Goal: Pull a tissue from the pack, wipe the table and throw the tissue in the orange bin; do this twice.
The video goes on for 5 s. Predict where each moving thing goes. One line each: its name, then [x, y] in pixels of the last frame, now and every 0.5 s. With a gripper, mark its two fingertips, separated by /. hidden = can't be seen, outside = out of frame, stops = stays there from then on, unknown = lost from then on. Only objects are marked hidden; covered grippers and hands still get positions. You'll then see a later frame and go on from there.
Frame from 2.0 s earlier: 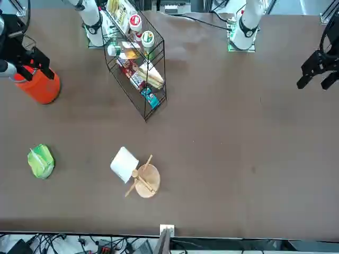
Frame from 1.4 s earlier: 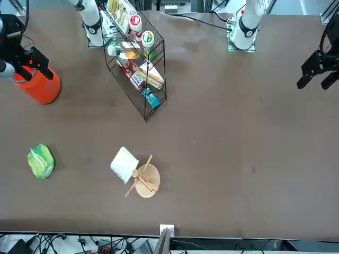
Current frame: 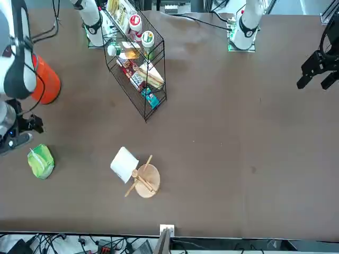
white tissue: [37, 158] [37, 158] [37, 158] [37, 158] [37, 158] [36, 158] [35, 158] [31, 160] [35, 155] [53, 126] [77, 112]
left gripper: [41, 132]/[41, 122] [42, 143]/[42, 133] [40, 148]/[41, 139] [41, 149]/[43, 142] [40, 146]/[41, 142] [39, 144]/[40, 142] [35, 145]/[36, 144] [24, 148]/[25, 147] [32, 139]/[33, 137] [51, 118]/[51, 116] [76, 108]/[76, 107]

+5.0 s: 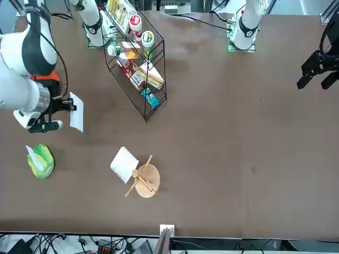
white tissue: [77, 112] [91, 104] [99, 100] [107, 99] [109, 99] [110, 99] [110, 99] [110, 100] [110, 100] [109, 101] [110, 103]
left gripper: [76, 108]/[76, 107] [88, 101]/[88, 99] [99, 97]/[100, 96] [105, 97]/[105, 95] [105, 97]/[106, 95] [106, 97]/[107, 96] [107, 98]/[107, 97] [107, 99]/[108, 98] [108, 102]/[109, 100] [110, 107]/[111, 105] [114, 111]/[115, 109]

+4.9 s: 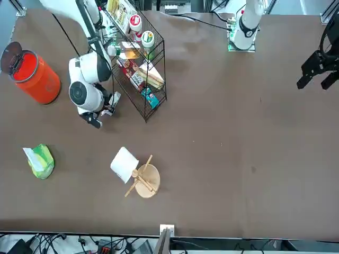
white tissue: [110, 103] [111, 105] [113, 106] [115, 107] [115, 108] [114, 107] [113, 105] [112, 103] stops
left gripper: [113, 111]/[114, 109] [117, 111]/[118, 109] [121, 111]/[122, 110] [124, 113]/[125, 111] [126, 113]/[126, 111] [124, 111]/[124, 109] [120, 108]/[120, 107] [116, 107]/[117, 106] [114, 106]/[115, 104] stops

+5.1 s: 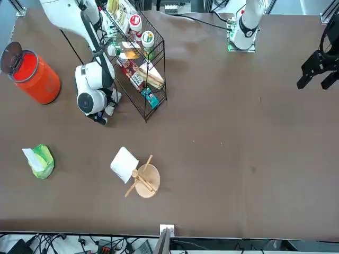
white tissue: [111, 102] [111, 102] [111, 104] [111, 104] [111, 103] [111, 103] [110, 102] [108, 101] [101, 98] [94, 91] [86, 83]
left gripper: [114, 105]/[115, 103] [115, 107]/[115, 106] [118, 112]/[118, 111] [118, 111]/[119, 110] [117, 108]/[118, 106] [115, 104]/[115, 103] [110, 103]/[111, 101] [105, 102]/[106, 100] [101, 100]/[101, 98] [94, 95]/[95, 94] [84, 86]/[84, 85]

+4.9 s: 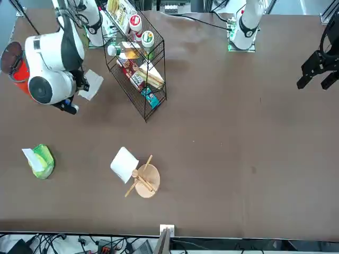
white tissue: [91, 85] [73, 78] [49, 68] [22, 54] [17, 52] [21, 64] [22, 66] [22, 67] hidden hidden hidden
left gripper: [88, 88]/[88, 87] [71, 80]/[71, 78] [45, 66]/[46, 65] [16, 48]/[16, 47] [11, 49]/[11, 48] [15, 62]/[15, 61] [16, 68]/[16, 63] [16, 74]/[17, 67] [16, 81]/[16, 73] [17, 88]/[16, 80] [21, 111]/[21, 102]

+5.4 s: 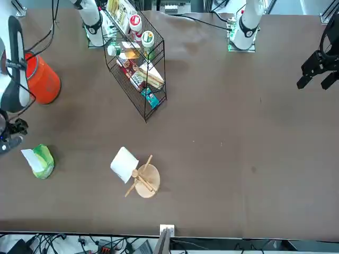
white tissue: [33, 159] [33, 159] [34, 159] [34, 160] [34, 160] [35, 159] [36, 157] [39, 153] [48, 143] [73, 122] [85, 115]
left gripper: [26, 133]/[26, 123] [37, 148]/[39, 139] [37, 147]/[39, 141] [37, 147]/[38, 142] [38, 146]/[38, 144] [36, 144]/[37, 142] [36, 141]/[36, 139] [40, 134]/[40, 132] [50, 126]/[50, 125] [76, 115]/[76, 113] [88, 108]/[88, 107]

